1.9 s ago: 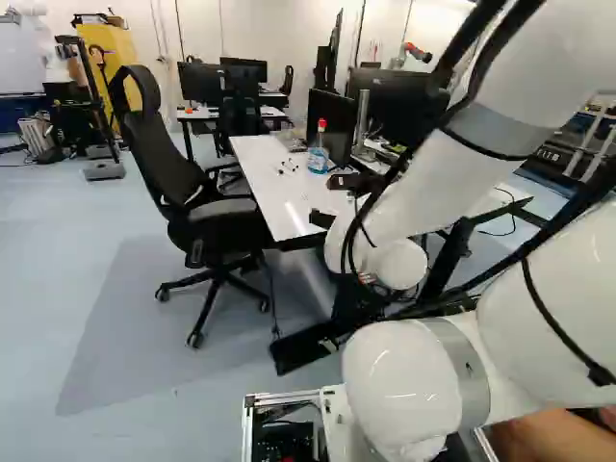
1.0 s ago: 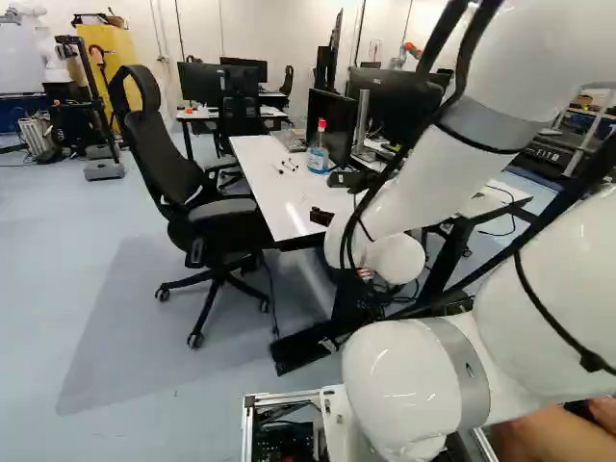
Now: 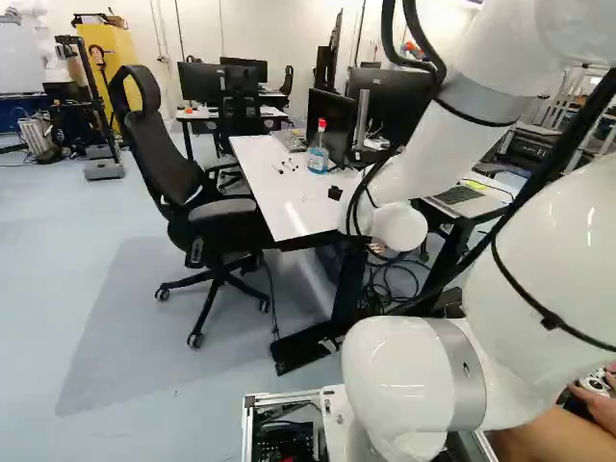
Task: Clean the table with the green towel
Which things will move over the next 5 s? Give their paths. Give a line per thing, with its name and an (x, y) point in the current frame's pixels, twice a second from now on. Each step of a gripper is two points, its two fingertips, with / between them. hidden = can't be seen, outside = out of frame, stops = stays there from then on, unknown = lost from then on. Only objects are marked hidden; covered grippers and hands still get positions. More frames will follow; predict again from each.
robot's right gripper: (335, 190)/(376, 192) (345, 181)/(384, 185) (352, 182)/(389, 186) (358, 184)/(394, 189) (362, 188)/(397, 193) (364, 193)/(398, 199) (365, 193)/(399, 199) (371, 195)/(390, 198) (379, 196)/(382, 197) (379, 188)/(382, 188) (372, 187)/(376, 187)

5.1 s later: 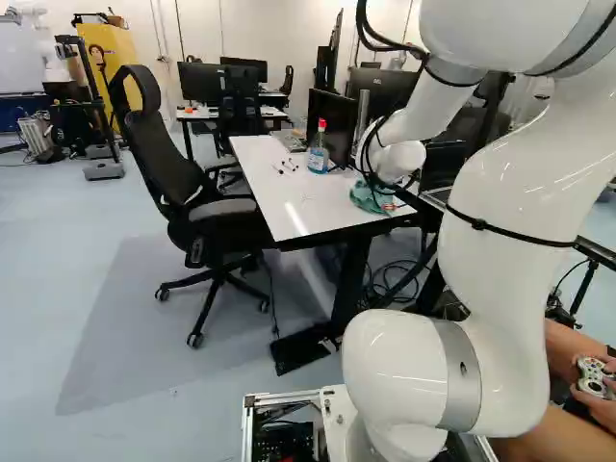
green towel: (372, 197) (364, 198) (353, 196) (344, 193) (335, 190) (331, 190) stops
robot's right gripper: (371, 187)/(375, 187) (363, 187)/(367, 188) (353, 186)/(357, 186) (343, 182)/(347, 183) (334, 179)/(337, 180) (332, 180)/(336, 180) (329, 185)/(332, 186) (328, 187)/(331, 188) (328, 189)/(331, 189) (327, 192)/(331, 192) (327, 194)/(331, 194)

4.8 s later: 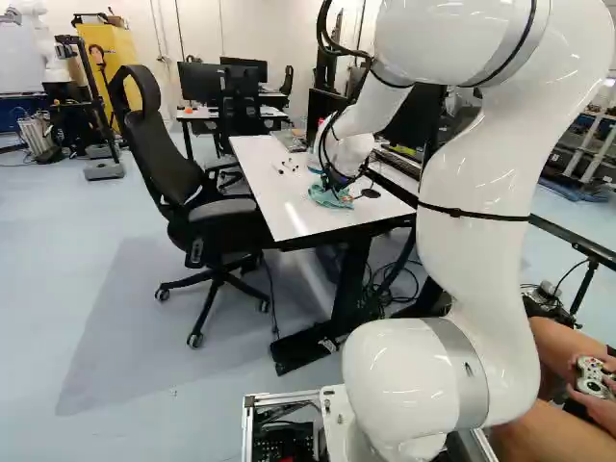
green towel: (330, 194) (327, 194) (320, 193) (309, 194) (306, 197) (314, 201) (322, 201) (324, 196) (317, 192) (306, 193) (304, 197)
robot's right gripper: (327, 194)/(331, 194) (327, 193)/(330, 194) (316, 190)/(320, 191) (304, 191)/(307, 191) (300, 196)/(304, 196) (311, 200)/(315, 200) (322, 200)/(326, 200) (322, 193)/(326, 194) (312, 190)/(316, 190) (300, 190)/(304, 190) (298, 195)/(302, 195)

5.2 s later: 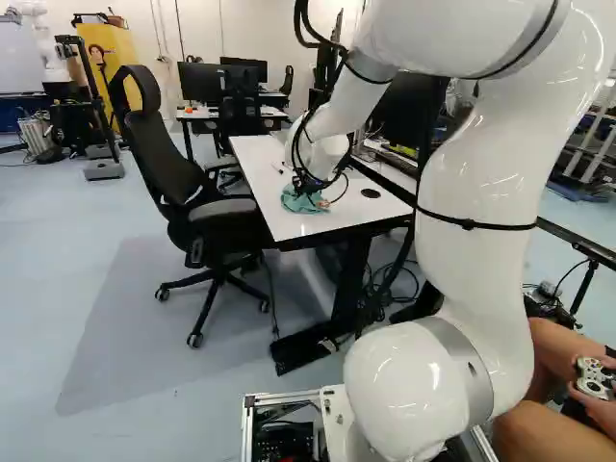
green towel: (303, 199) (305, 201) (311, 200) (323, 198) (336, 195) (349, 191) (362, 189) (375, 189) (385, 190) (392, 193) (389, 202)
robot's right gripper: (299, 198)/(303, 198) (301, 198)/(305, 198) (310, 191)/(314, 191) (323, 189)/(327, 189) (336, 185)/(340, 185) (349, 181)/(353, 182) (362, 180)/(366, 181) (375, 181)/(379, 182) (389, 182)/(393, 184) (391, 182)/(398, 184) (381, 177)/(411, 186)

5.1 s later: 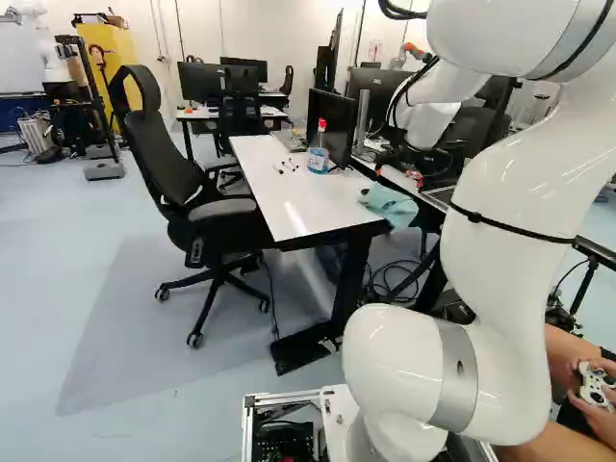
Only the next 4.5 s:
robot's right gripper: (379, 175)/(414, 186) (379, 175)/(414, 186) (376, 176)/(412, 186) (369, 178)/(405, 187) (359, 182)/(395, 190) (344, 189)/(382, 195) (331, 197)/(370, 200) (322, 205)/(363, 206) (317, 210)/(359, 210) (316, 211)/(358, 211)

